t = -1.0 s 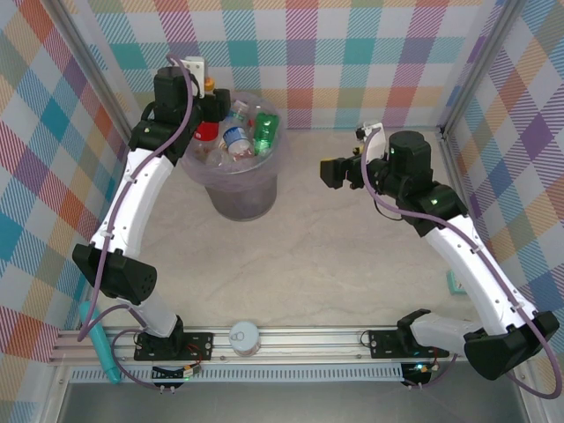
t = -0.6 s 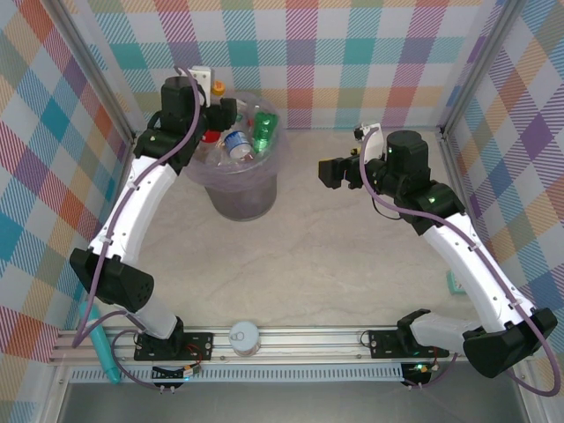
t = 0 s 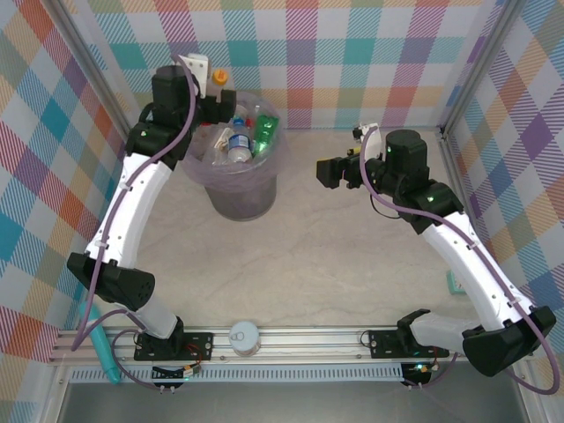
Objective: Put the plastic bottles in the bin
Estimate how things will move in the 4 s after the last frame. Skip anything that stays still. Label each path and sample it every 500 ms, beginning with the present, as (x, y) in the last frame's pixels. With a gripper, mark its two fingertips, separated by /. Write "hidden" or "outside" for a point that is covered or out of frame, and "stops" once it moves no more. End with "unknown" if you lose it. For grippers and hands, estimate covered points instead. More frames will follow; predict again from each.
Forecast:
red-label bottle with orange cap: (210, 117) (210, 104) (213, 106) (215, 109) stops
robot's left gripper: (186, 88)/(226, 93) (194, 95)/(232, 103) (190, 96)/(229, 101) (194, 102)/(226, 103) (205, 111)/(234, 111) (190, 100)/(224, 100) (93, 158)/(128, 140) (130, 221)/(157, 203) (157, 218)/(185, 206)
robot's right gripper: (318, 162)/(347, 153) (316, 162)/(344, 153) (316, 162)/(344, 153) (316, 168)/(344, 159) (318, 167)/(346, 159) (322, 164)/(351, 157) (366, 175)/(399, 177) (367, 210)/(397, 209) (373, 210)/(404, 210)

